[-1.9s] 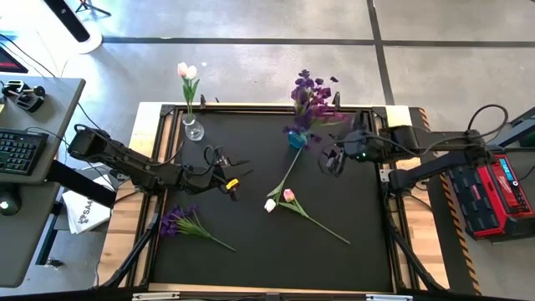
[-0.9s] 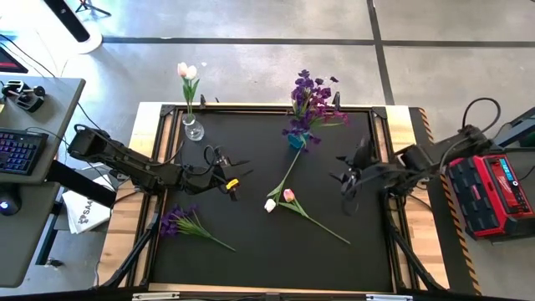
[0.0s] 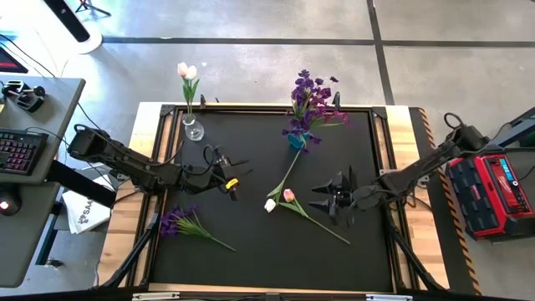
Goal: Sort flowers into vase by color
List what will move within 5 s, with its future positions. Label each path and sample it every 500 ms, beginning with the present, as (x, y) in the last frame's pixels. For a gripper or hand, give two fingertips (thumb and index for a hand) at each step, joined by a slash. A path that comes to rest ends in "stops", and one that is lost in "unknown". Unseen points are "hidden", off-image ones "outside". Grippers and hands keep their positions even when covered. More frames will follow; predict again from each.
pink tulip: (311, 216) (311, 216) (311, 216) (311, 216) (311, 216) (306, 206) (306, 199) (322, 199) (318, 200) (318, 203) (304, 194)
left gripper: (250, 161)/(253, 171) (250, 161)/(253, 171) (219, 174)/(221, 184) (209, 181)/(212, 191) (237, 171)/(240, 183) (242, 180)/(243, 192) (248, 187)/(247, 201) (264, 186)/(262, 203) (298, 185)/(295, 203) (304, 189)/(298, 207) (293, 184)/(289, 197)
right gripper: (311, 189)/(308, 203) (306, 204)/(304, 219) (306, 196)/(304, 212) (304, 191)/(302, 207) (298, 206)/(295, 218) (298, 200)/(296, 208) (299, 195)/(299, 199) (310, 195)/(311, 198) (307, 195)/(308, 199) (308, 196)/(309, 201) (312, 196)/(315, 205)

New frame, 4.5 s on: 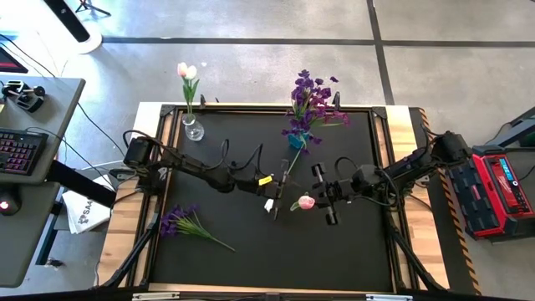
pink tulip: (318, 203) (304, 194) (290, 185) (276, 176) (234, 133) (191, 90) (194, 93) (197, 96) (200, 99) stops
white tulip: (283, 181) (277, 173) (270, 166) (263, 159) (262, 157) stops
left gripper: (304, 189)/(298, 207) (293, 184)/(289, 197) (281, 179)/(279, 187) (269, 174)/(269, 177) (229, 140)/(231, 143) (190, 107)/(193, 109) (192, 109)/(195, 110) (194, 110)/(197, 112) (196, 111)/(198, 117) (201, 116)/(197, 139) (208, 151)/(203, 172)
right gripper: (308, 196)/(309, 201) (312, 196)/(315, 205) (315, 196)/(322, 210) (318, 196)/(328, 215) (315, 196)/(323, 214) (313, 196)/(318, 213) (312, 196)/(318, 213) (312, 196)/(317, 213) (312, 196)/(316, 213) (311, 196)/(315, 212) (308, 197)/(312, 213)

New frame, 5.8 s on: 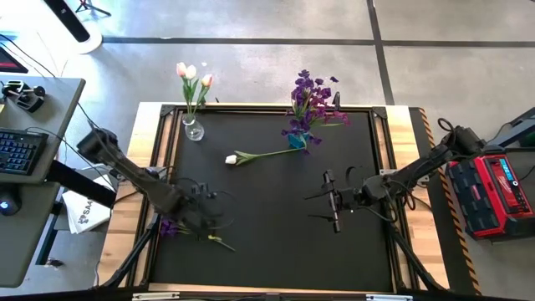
purple flower bunch with grassy leaves: (191, 227) (191, 227) (191, 227) (195, 226) (220, 217) (267, 196) (271, 194) (270, 194) (270, 195) (269, 195) (281, 179)
left gripper: (221, 208)/(213, 226) (216, 216)/(205, 233) (211, 223)/(199, 238) (207, 229)/(204, 234) (231, 221)/(228, 226) (274, 200)/(273, 204) (268, 193)/(264, 207) (255, 187)/(250, 204) (244, 183)/(243, 197) (234, 179)/(236, 189) (232, 185)/(236, 194)
right gripper: (303, 199)/(307, 215) (306, 196)/(309, 213) (307, 194)/(310, 213) (307, 195)/(309, 213) (305, 195)/(308, 213) (300, 198)/(306, 214) (295, 195)/(296, 212) (288, 198)/(288, 213) (284, 199)/(283, 209) (280, 200)/(279, 206) (292, 189)/(291, 193)

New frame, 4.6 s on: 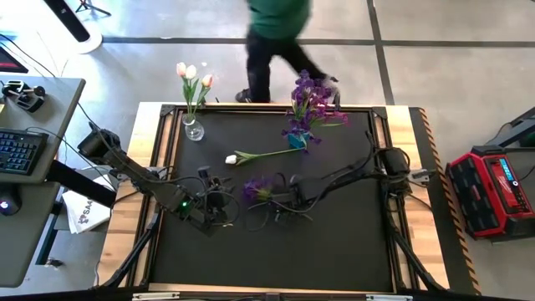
purple flower bunch with grassy leaves: (269, 196) (284, 175) (328, 164) (313, 138) (299, 113) (297, 109) (295, 120) (294, 118) (294, 113) (293, 110) (293, 109)
right gripper: (279, 201)/(278, 205) (295, 186)/(294, 190) (328, 166)/(325, 171) (316, 147)/(313, 151) (304, 128)/(302, 131) (302, 126)/(299, 130) (302, 133)/(299, 136) (302, 130)/(299, 134) (302, 125)/(299, 129) (305, 121)/(299, 127) (311, 120)/(299, 129)
hand on the left: outside (178, 47)/(184, 52) (130, 18)/(136, 21) outside outside outside outside outside outside outside outside

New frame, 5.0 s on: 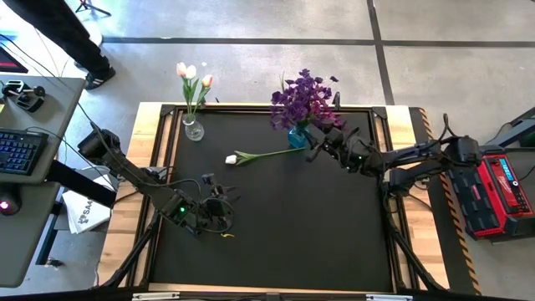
magenta flower sprig: (318, 120) (317, 116) (318, 114) (317, 115) (318, 114) (317, 113) (325, 113) (325, 112) (322, 110) stops
left gripper: (237, 186)/(241, 196) (238, 186)/(242, 196) (239, 186)/(243, 196) (240, 186)/(243, 196) (240, 186)/(243, 196) (240, 186)/(243, 196) (240, 186)/(243, 196) (240, 185)/(244, 195) (240, 184)/(244, 194) (278, 160)/(279, 170) (293, 140)/(296, 149)
right gripper: (311, 120)/(298, 130) (311, 120)/(301, 127) (309, 120)/(301, 128) (307, 123)/(300, 129) (307, 124)/(301, 130) (307, 123)/(301, 130) (318, 120)/(309, 143) (315, 121)/(307, 146) (307, 123)/(301, 144) (301, 118)/(298, 141) (299, 119)/(296, 141)

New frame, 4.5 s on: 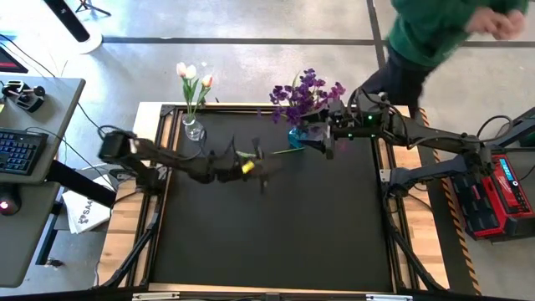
left gripper: (281, 159)/(282, 169) (294, 139)/(297, 148) (308, 118)/(311, 127) (318, 109)/(321, 116) (320, 112)/(323, 116) (321, 111)/(322, 115) (320, 109)/(322, 113) (317, 108)/(318, 112) (310, 103)/(313, 111) (295, 106)/(299, 121) (266, 126)/(268, 143)
right gripper: (301, 118)/(298, 140) (299, 120)/(296, 141) (298, 121)/(294, 142) (297, 123)/(294, 143) (298, 123)/(295, 142) (305, 116)/(301, 134) (315, 107)/(312, 129) (317, 114)/(318, 138) (316, 125)/(314, 151) (313, 131)/(312, 158) (309, 135)/(306, 163)

